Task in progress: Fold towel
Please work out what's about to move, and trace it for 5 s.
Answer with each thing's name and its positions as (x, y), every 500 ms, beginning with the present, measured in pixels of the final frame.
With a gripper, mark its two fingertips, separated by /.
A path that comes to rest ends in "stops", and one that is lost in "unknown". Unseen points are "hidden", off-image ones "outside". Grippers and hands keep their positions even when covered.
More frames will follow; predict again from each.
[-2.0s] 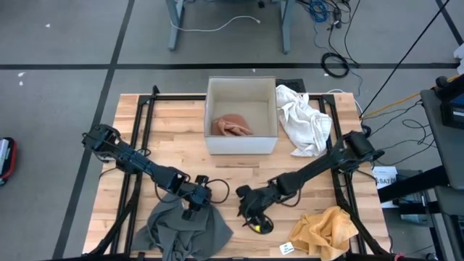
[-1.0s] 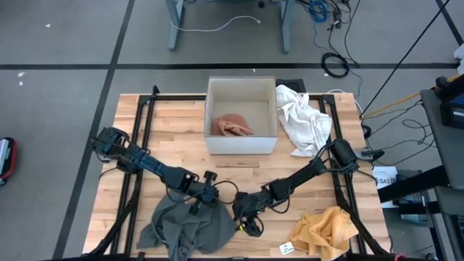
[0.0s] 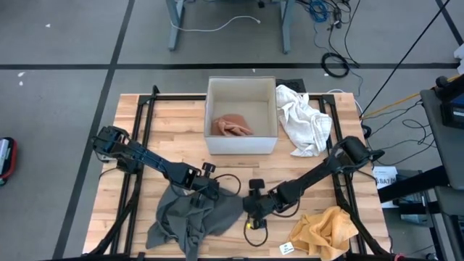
dark grey towel: (191, 217) (191, 217) (204, 210) (217, 204) (229, 197) (241, 183) (248, 174) stops
robot's left gripper: (211, 189)/(211, 189) (211, 189)/(211, 189) (212, 190)/(212, 190) (215, 187)/(215, 187) (232, 165)/(232, 165) (233, 163)/(233, 163) (223, 168)/(223, 174) (226, 191)/(226, 197) (231, 194)/(231, 200) (233, 188)/(234, 193) (223, 198)/(224, 203)
robot's right gripper: (245, 209)/(245, 200) (240, 206)/(242, 197) (242, 200)/(243, 195) (248, 193)/(248, 193) (267, 170)/(267, 169) (282, 164)/(282, 164) (286, 164)/(286, 164) stops

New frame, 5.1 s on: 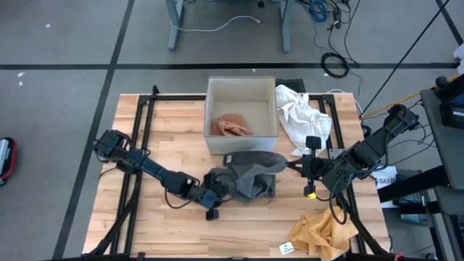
dark grey towel: (247, 175) (248, 175) (248, 175) (248, 175) (248, 175) (247, 175) (246, 176) (245, 176) (244, 177) (237, 183) (221, 197)
robot's left gripper: (226, 196)/(226, 201) (231, 188)/(232, 193) (230, 191)/(231, 196) (234, 186)/(234, 191) (236, 193)/(236, 193) (225, 182)/(225, 182) (227, 181)/(227, 190) (235, 179)/(235, 189) (234, 184)/(234, 185) (218, 175)/(218, 175) (200, 179)/(200, 179)
robot's right gripper: (286, 164)/(286, 164) (285, 166)/(285, 166) (284, 166)/(284, 166) (284, 166)/(284, 166) (284, 166)/(284, 166) (284, 166)/(284, 166) (284, 168)/(284, 168) (283, 168)/(283, 168) (283, 168)/(283, 168) (282, 172)/(282, 172) (298, 198)/(298, 198)

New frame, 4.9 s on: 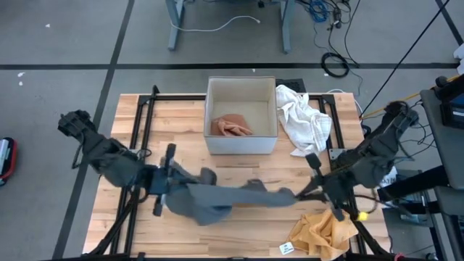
dark grey towel: (220, 197) (225, 197) (231, 197) (231, 200) (229, 204) (227, 204) (227, 204) (227, 203) (224, 203) (221, 202) (219, 201)
robot's left gripper: (201, 183)/(201, 183) (214, 164)/(214, 164) (217, 157)/(217, 160) (239, 163)/(238, 175) (252, 172)/(250, 184) (260, 174)/(257, 185) (256, 175)/(253, 186) (254, 180)/(252, 186) (249, 186)/(249, 186) (221, 179)/(221, 179) (198, 170)/(198, 170)
robot's right gripper: (296, 200)/(296, 200) (302, 170)/(302, 170) (295, 179)/(295, 179) (284, 182)/(284, 182) (276, 186)/(276, 186) (261, 184)/(261, 184) (256, 181)/(256, 181) (254, 178)/(254, 178) (259, 179)/(258, 175) (272, 189)/(270, 180) (279, 195)/(278, 187)

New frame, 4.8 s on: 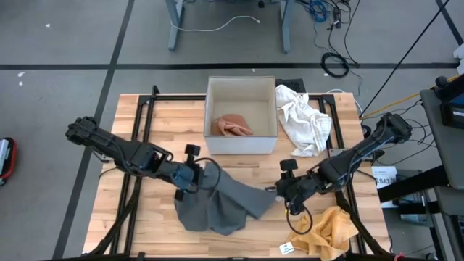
dark grey towel: (220, 202) (219, 200) (218, 199) (218, 199) (218, 199) (221, 192) (239, 173) (249, 184) (244, 180) (241, 190) (232, 201)
robot's left gripper: (206, 174)/(206, 174) (192, 167)/(192, 167) (189, 168)/(189, 168) (190, 168)/(190, 168) (190, 168)/(190, 168) (194, 158)/(194, 158) (189, 132)/(189, 132) (189, 176)/(189, 176) (174, 125)/(174, 125) (187, 177)/(187, 177) (181, 209)/(181, 209)
robot's right gripper: (277, 194)/(276, 185) (278, 195)/(276, 188) (274, 185)/(275, 178) (270, 189)/(271, 182) (267, 192)/(267, 191) (273, 193)/(273, 193) (316, 179)/(316, 179) (331, 186)/(331, 186) (326, 159)/(326, 159) (323, 183)/(323, 183) (292, 221)/(292, 221)

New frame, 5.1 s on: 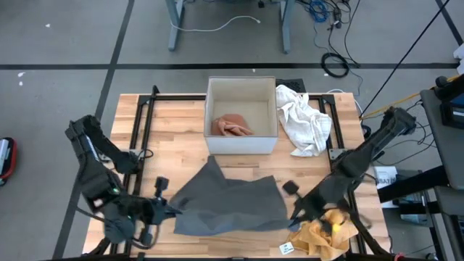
dark grey towel: (231, 204) (228, 209) (228, 212) (229, 214) (229, 214) (229, 215) (229, 215) (229, 215) (230, 213) (234, 207) (237, 196)
robot's left gripper: (183, 214)/(183, 214) (186, 222)/(186, 222) (184, 232)/(183, 235) (185, 236)/(181, 246) (185, 226)/(182, 236) (201, 172)/(202, 180) (210, 163)/(211, 171) (214, 168)/(212, 176) (214, 170)/(214, 172) (227, 157)/(227, 157) (222, 136)/(222, 136)
robot's right gripper: (287, 228)/(287, 228) (277, 241)/(277, 241) (279, 254)/(278, 252) (283, 254)/(277, 245) (272, 234)/(268, 225) (264, 205)/(263, 196) (263, 201)/(262, 193) (260, 200)/(260, 191) (259, 200)/(259, 192) (264, 198)/(264, 190) (265, 218)/(263, 210)

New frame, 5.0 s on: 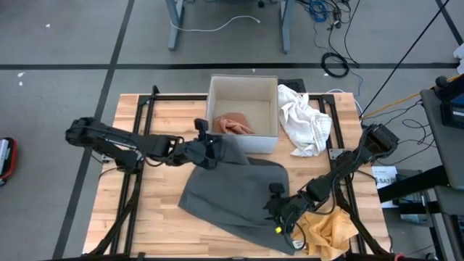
robot's left gripper: (222, 136)/(222, 136) (214, 127)/(214, 127) (211, 142)/(211, 142) (206, 151)/(206, 151) (208, 148)/(208, 148) (208, 146)/(208, 146) (208, 149)/(208, 149) (209, 150)/(209, 150) (209, 151)/(209, 151) (204, 145)/(204, 145) (194, 153)/(194, 153)
robot's right gripper: (265, 218)/(263, 210) (267, 239)/(264, 231) (270, 237)/(268, 228) (271, 210)/(271, 202) (266, 238)/(264, 230) (271, 226)/(270, 218) (274, 185)/(275, 178) (273, 192)/(275, 184) (273, 188)/(274, 185) (276, 174)/(276, 174) (295, 185)/(295, 185)

